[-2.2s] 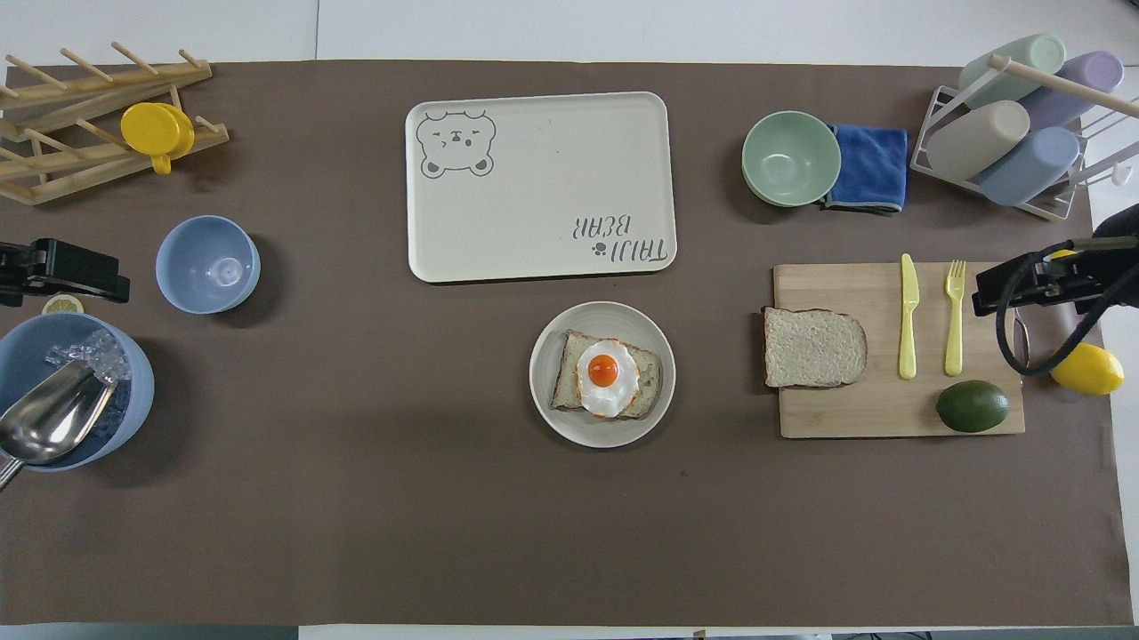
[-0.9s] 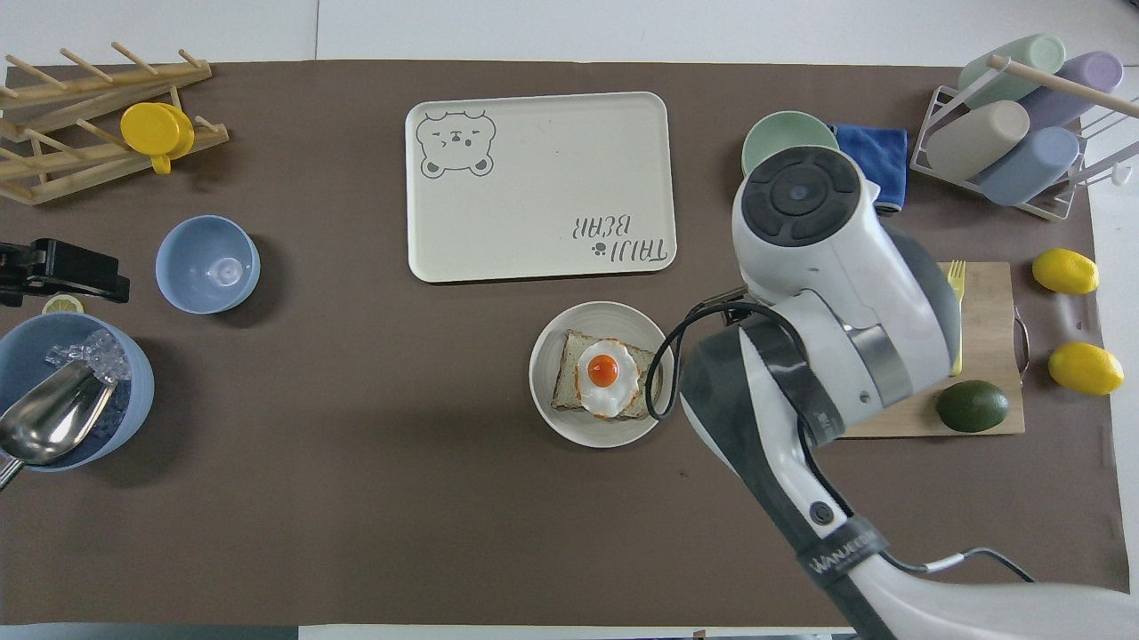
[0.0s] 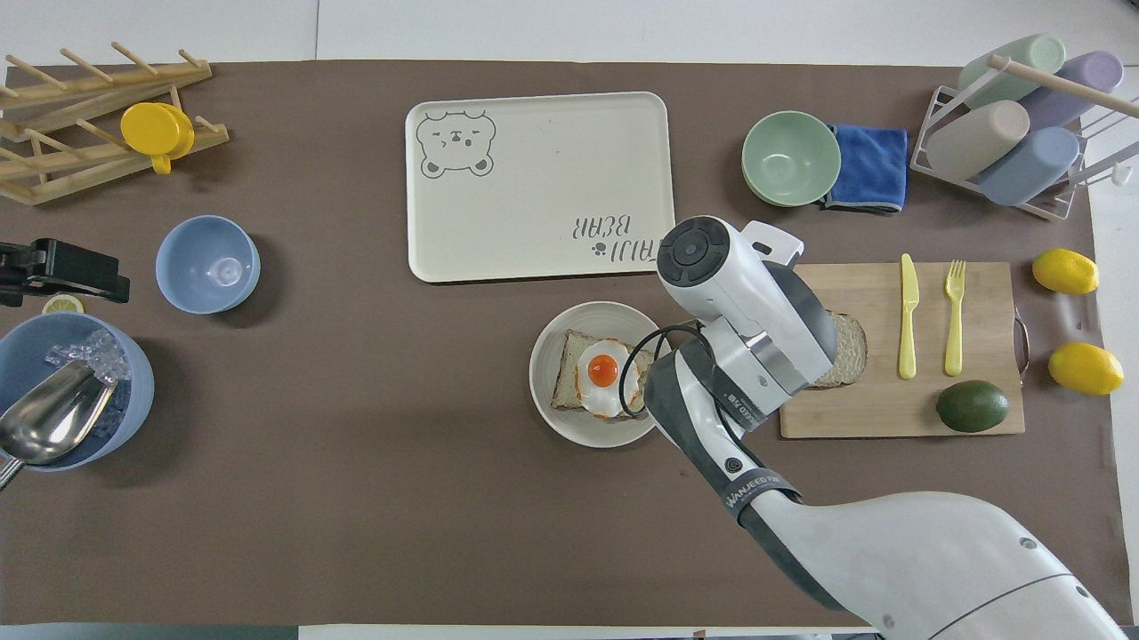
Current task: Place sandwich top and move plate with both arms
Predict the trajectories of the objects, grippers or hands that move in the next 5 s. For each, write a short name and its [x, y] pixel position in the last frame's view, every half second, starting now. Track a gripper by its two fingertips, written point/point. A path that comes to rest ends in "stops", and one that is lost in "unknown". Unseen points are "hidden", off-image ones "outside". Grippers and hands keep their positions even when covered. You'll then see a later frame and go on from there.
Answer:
plain bread slice: [813, 348] [813, 348] [813, 348] [787, 350] [682, 361] [630, 371] [618, 376] stops
robot's left gripper: [117, 289]/[17, 294] [117, 289]/[17, 294] [117, 289]/[17, 294] [117, 289]/[17, 294] [117, 289]/[17, 294] [117, 289]/[17, 294] [118, 289]/[17, 294] [118, 289]/[17, 294] [117, 289]/[16, 295] [122, 291]/[22, 299] [275, 305]/[197, 317]
robot's right gripper: [798, 326]/[739, 341] [803, 336]/[748, 349] [792, 343]/[768, 348] [769, 345]/[760, 348] [639, 371]/[634, 373] [612, 370]/[606, 372] [597, 376]/[592, 378] [593, 380]/[584, 383] [624, 358]/[564, 373] [857, 298]/[773, 299] [1002, 323]/[906, 323]

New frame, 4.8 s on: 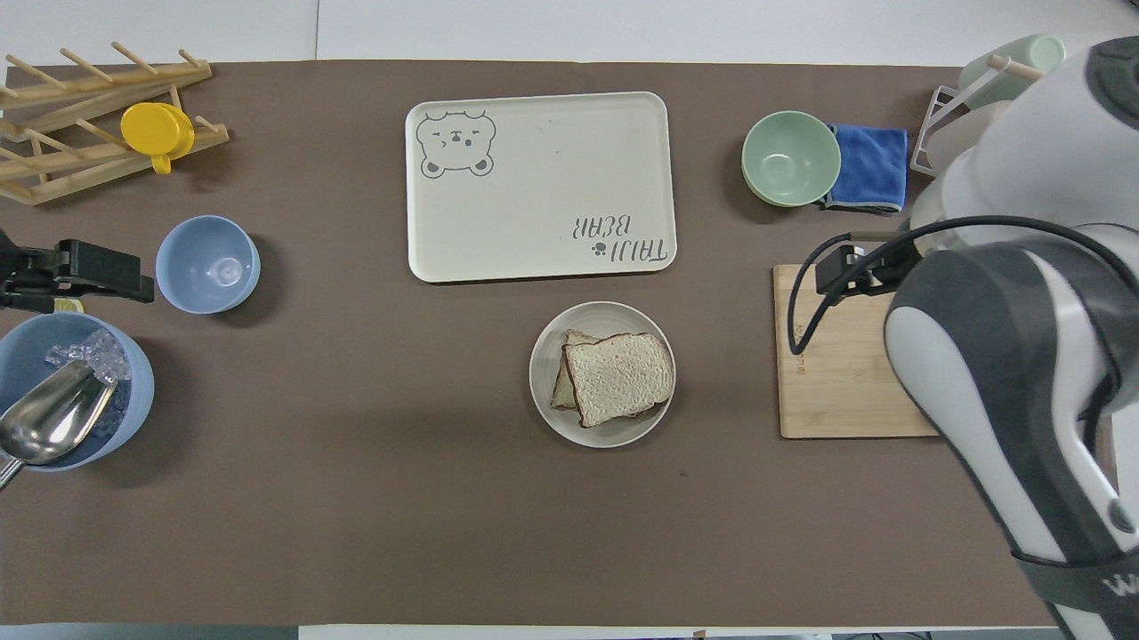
plain bread slice: [618, 377] [618, 377] [618, 377] [618, 377] [618, 377] [618, 377] [616, 374] [601, 351] [551, 253] [529, 183] [521, 154]
round white plate: [602, 373] [602, 373] [602, 373] [602, 373] [602, 373] [602, 373] [602, 372] [586, 351] [538, 259] [519, 192] [512, 163]
bread slice with egg: [605, 377] [605, 377] [605, 377] [605, 377] [605, 377] [605, 377] [604, 374] [589, 354] [540, 263] [523, 196] [515, 166]
robot's left gripper: [200, 293]/[115, 307] [378, 332]/[307, 341] [488, 336]/[425, 343] [530, 360]/[469, 359] [540, 363]/[490, 362] [538, 361]/[509, 362] [538, 368]/[533, 368] [533, 362]/[530, 362] [457, 260]/[455, 261] [447, 206]/[445, 207] [449, 185]/[447, 187]
robot's right gripper: [975, 310]/[881, 306] [1021, 328]/[926, 329] [1032, 329]/[938, 328] [1068, 331]/[973, 330] [1078, 332]/[983, 331] [1103, 328]/[1007, 324] stops

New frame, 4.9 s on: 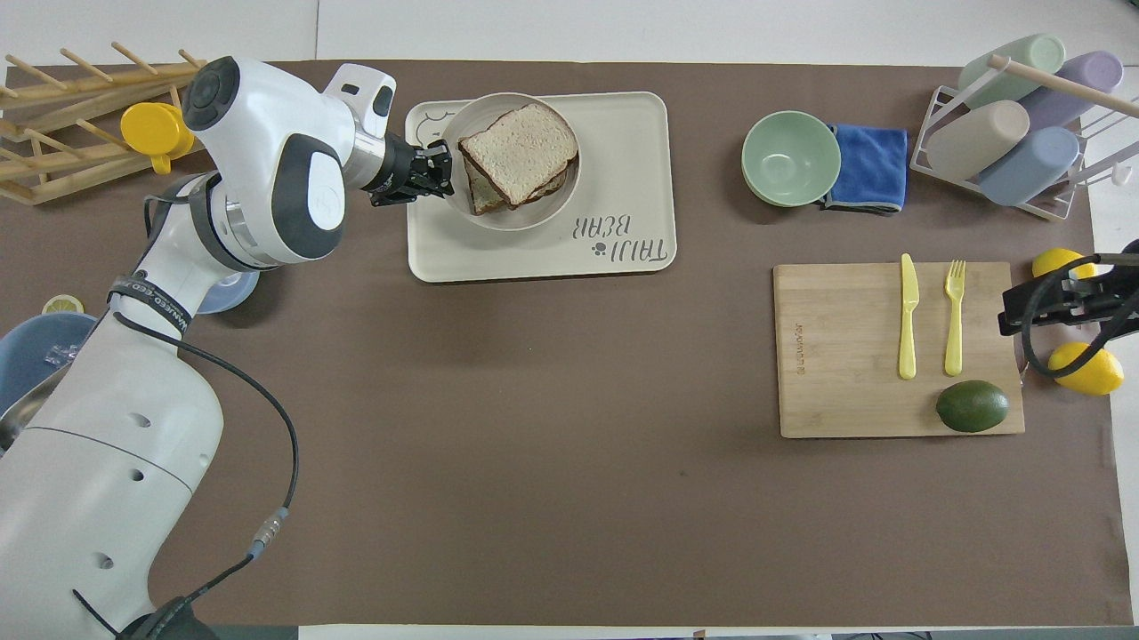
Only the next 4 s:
robot's left gripper: [447, 186]/[445, 187] [469, 195]/[467, 196] [456, 169]/[419, 194] [317, 163]/[256, 197] [222, 189]/[145, 222] [119, 246]/[23, 273] [156, 342]/[61, 354] [147, 299]/[51, 308] [138, 296]/[40, 304]

